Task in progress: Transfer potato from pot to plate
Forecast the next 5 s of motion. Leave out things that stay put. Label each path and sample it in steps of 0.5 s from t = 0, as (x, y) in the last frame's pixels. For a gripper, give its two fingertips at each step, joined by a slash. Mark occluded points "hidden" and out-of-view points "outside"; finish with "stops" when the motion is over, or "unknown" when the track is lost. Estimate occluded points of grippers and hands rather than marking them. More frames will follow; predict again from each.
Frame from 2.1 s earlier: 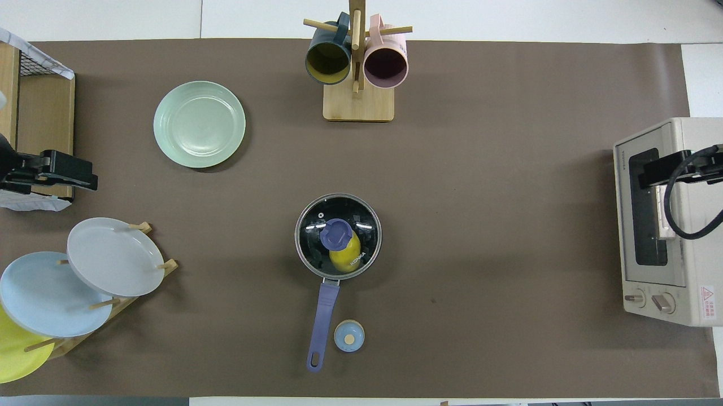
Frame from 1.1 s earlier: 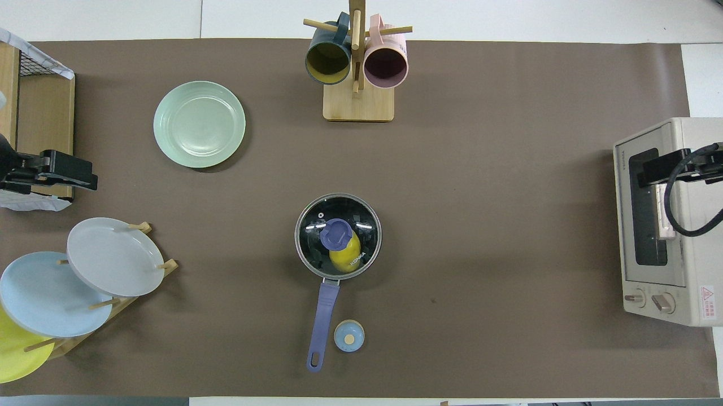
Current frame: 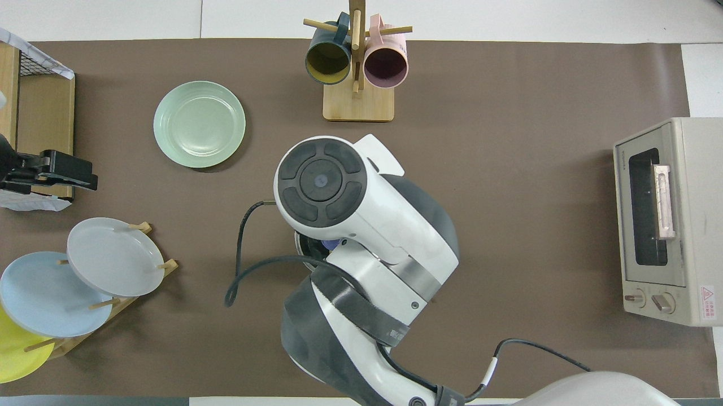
glass lid with blue knob: (338, 236) hidden (338, 236) (338, 236) (338, 236) (362, 217) (471, 168) (546, 168) (539, 174) (538, 179) (537, 180)
robot's left gripper: (88, 181)/(25, 185) (88, 181)/(25, 185) (88, 181)/(25, 185) (88, 181)/(25, 185) (88, 181)/(25, 185) (88, 181)/(25, 185) (94, 182)/(31, 185) (189, 193)/(128, 201) (334, 223)/(287, 234) (351, 227)/(310, 238) (354, 231)/(315, 244)
robot's right gripper: (365, 212)/(313, 209) (352, 219)/(305, 221) (356, 230)/(310, 233) (352, 231)/(316, 233) (350, 230)/(320, 233) (369, 207)/(337, 212) (506, 152)/(473, 160) (568, 155)/(538, 164) (558, 163)/(530, 170) (557, 168)/(530, 174) (559, 169)/(526, 176)

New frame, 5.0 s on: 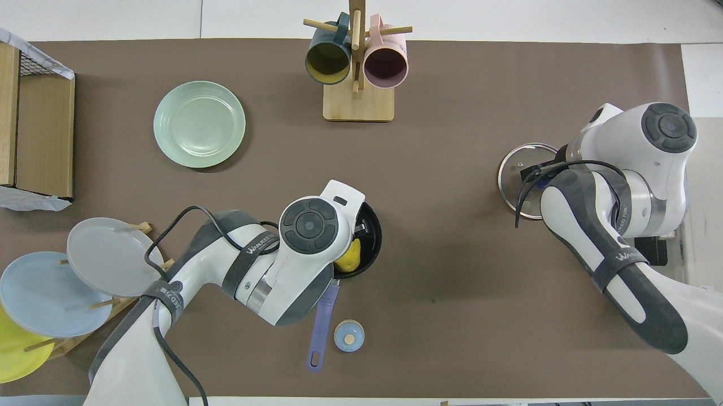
yellow potato: (345, 249) hidden hidden (344, 249) (327, 239) (232, 186) (165, 135) (185, 131) (195, 134) stops
robot's left gripper: (354, 231)/(315, 245) (361, 243)/(322, 257) (360, 241)/(328, 252) (357, 241)/(331, 251) (349, 233)/(321, 244) (238, 162)/(202, 175) (165, 116)/(134, 125) (200, 124)/(173, 130) (204, 128)/(177, 133) (192, 115)/(151, 123) (84, 133)/(26, 146)
robot's right gripper: (559, 169)/(526, 176) (606, 155)/(558, 165) (678, 171)/(617, 179) (680, 186)/(622, 192) (688, 191)/(630, 198) (691, 183)/(633, 190) (700, 183)/(641, 189) (702, 183)/(643, 188) (707, 182)/(647, 187) stops

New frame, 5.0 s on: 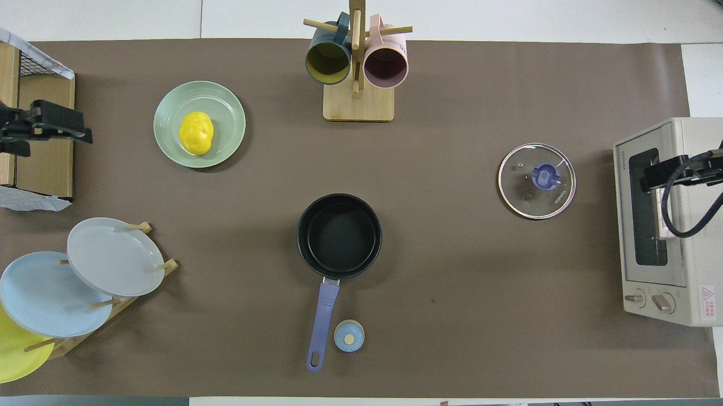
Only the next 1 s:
robot's left gripper: (83, 135)/(24, 147) (77, 189)/(14, 198) (75, 181)/(11, 189)

